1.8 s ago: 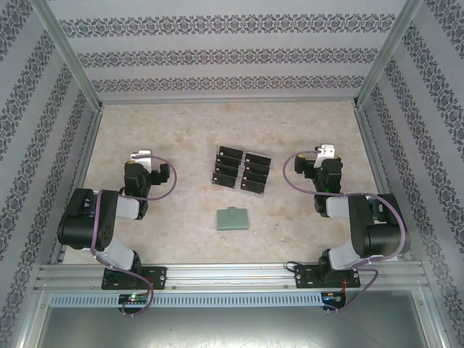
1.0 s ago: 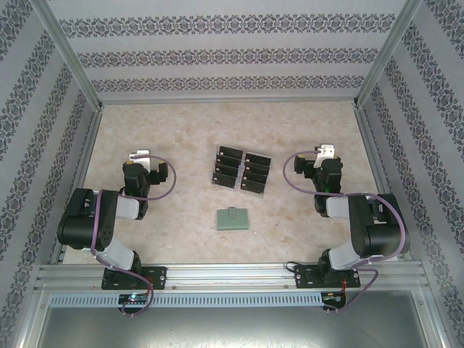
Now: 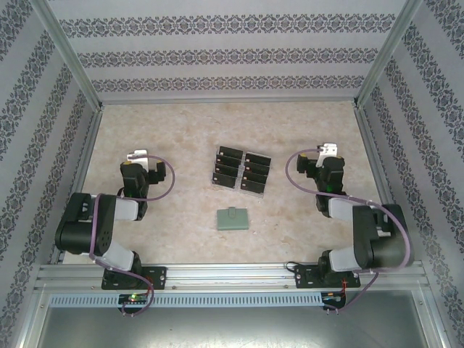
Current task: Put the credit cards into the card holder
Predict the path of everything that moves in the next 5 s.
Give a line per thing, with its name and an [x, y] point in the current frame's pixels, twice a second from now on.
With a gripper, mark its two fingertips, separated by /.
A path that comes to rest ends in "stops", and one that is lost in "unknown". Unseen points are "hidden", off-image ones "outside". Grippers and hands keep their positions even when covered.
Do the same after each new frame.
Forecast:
green card holder wallet: [233, 219] [233, 219] [233, 219] [233, 219] [211, 214] [195, 211] [195, 212] [196, 212] [196, 212] [203, 208] [210, 203]
robot's left gripper: [133, 162]/[158, 161] [117, 141]/[143, 132] [162, 176]/[185, 168] [172, 196]/[194, 187] [176, 192]/[199, 183] [173, 178]/[196, 168] [161, 208]/[178, 197] [164, 206]/[178, 195] [159, 204]/[173, 191] stops
robot's right gripper: [304, 155]/[329, 156] [312, 144]/[333, 156] [251, 201]/[271, 203] [239, 224]/[257, 226] [217, 222]/[233, 225] [201, 219]/[217, 219] [201, 211]/[216, 206] [194, 209]/[207, 203] [193, 210]/[203, 204] [202, 207]/[203, 206] [209, 199]/[209, 199]

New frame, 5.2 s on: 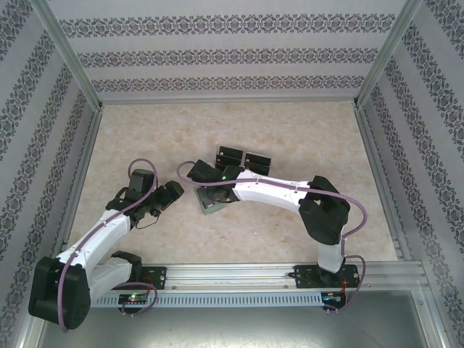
green card holder wallet: [210, 199] [213, 204] [211, 201] [210, 201] [206, 199] [205, 201] [204, 202] [204, 202] [211, 206] [215, 207] [217, 209]
robot's left gripper: [167, 202]/[181, 191] [183, 194]/[195, 183] [192, 193]/[202, 183] [199, 187]/[199, 187] [196, 184]/[196, 184] [195, 185]/[196, 185] [195, 186]/[195, 186] [195, 186]/[195, 186] [189, 192]/[199, 186] [191, 195]/[204, 188] [199, 197]/[214, 193]
robot's right gripper: [210, 195]/[211, 194] [211, 199]/[212, 199] [210, 195]/[211, 195] [212, 195]/[212, 195] [225, 190]/[227, 190] [204, 194]/[217, 192] [207, 198]/[214, 196] [219, 197]/[219, 197] [222, 195]/[223, 195] stops

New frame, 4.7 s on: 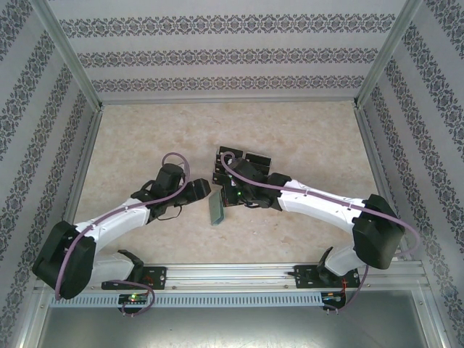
robot's left gripper: [195, 193]/[209, 188] [201, 197]/[216, 193] [195, 201]/[209, 198] [186, 208]/[198, 205] [183, 213]/[193, 211] [184, 214]/[194, 212] [184, 214]/[194, 212] [184, 214]/[193, 212] [184, 214]/[193, 212] [178, 213]/[188, 210] [178, 217]/[188, 213]
robot's right gripper: [224, 195]/[224, 195] [224, 195]/[224, 195] [225, 196]/[225, 195] [240, 210]/[243, 210] [241, 208]/[251, 207] [219, 211]/[232, 210] [216, 213]/[228, 213] [212, 215]/[224, 215] [202, 212]/[214, 213] [202, 209]/[215, 210] [213, 212]/[226, 212]

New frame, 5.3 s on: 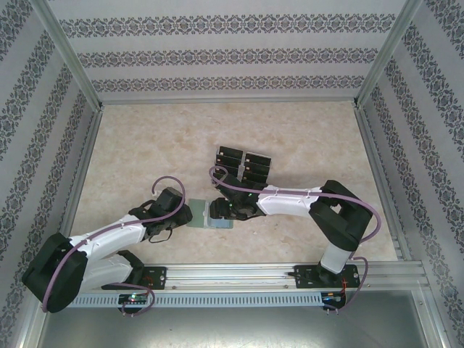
robot's left gripper: [178, 217]/[188, 214] [179, 217]/[188, 214] [179, 217]/[187, 214] [179, 216]/[190, 213] [182, 209]/[194, 206] [183, 213]/[196, 212] [183, 213]/[195, 212] [182, 213]/[195, 213] [167, 209]/[181, 205] [166, 211]/[182, 208] [184, 201]/[202, 201]
robot's right gripper: [214, 213]/[227, 214] [216, 214]/[229, 215] [216, 212]/[230, 213] [219, 214]/[233, 214] [220, 215]/[233, 215] [219, 215]/[233, 215] [212, 212]/[225, 213] [206, 209]/[218, 211] [190, 204]/[202, 205] [194, 198]/[207, 198] [243, 178]/[256, 177]

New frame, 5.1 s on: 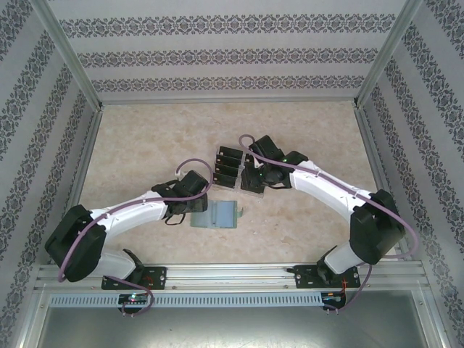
robot's left gripper: [184, 201]/[202, 201] [183, 204]/[200, 204] [183, 204]/[200, 204] [183, 204]/[200, 204] [183, 204]/[200, 204] [183, 204]/[200, 204] [183, 204]/[201, 204] [183, 204]/[201, 204] [183, 203]/[201, 203] [177, 202]/[195, 201] [174, 203]/[193, 201]
robot's right gripper: [246, 180]/[258, 178] [251, 184]/[259, 180] [250, 185]/[256, 181] [251, 184]/[255, 181] [250, 185]/[255, 181] [250, 185]/[253, 183] [247, 188]/[254, 182] [240, 179]/[248, 173] [227, 180]/[234, 173] [220, 178]/[226, 171] [222, 179]/[225, 175]

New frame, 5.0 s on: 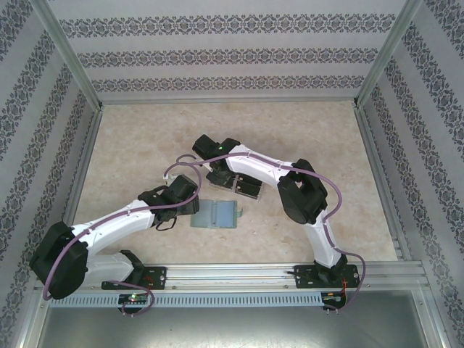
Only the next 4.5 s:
black credit card: [221, 181] [218, 181] [218, 176] [220, 167] [224, 189] [226, 207] [221, 210] [225, 214] stops
robot's left gripper: [174, 203]/[193, 201] [174, 203]/[192, 201] [174, 203]/[192, 201] [176, 203]/[195, 203] [188, 203]/[206, 208] [177, 206]/[195, 212] [175, 205]/[194, 210] [191, 202]/[209, 209] [186, 205]/[204, 211] [183, 204]/[203, 210]
robot's right gripper: [222, 179]/[225, 175] [223, 178]/[224, 178] [221, 175]/[221, 174] [222, 161]/[222, 161] [239, 194]/[240, 194] [229, 204]/[229, 204] [225, 207]/[225, 207] [229, 213]/[229, 213] stops

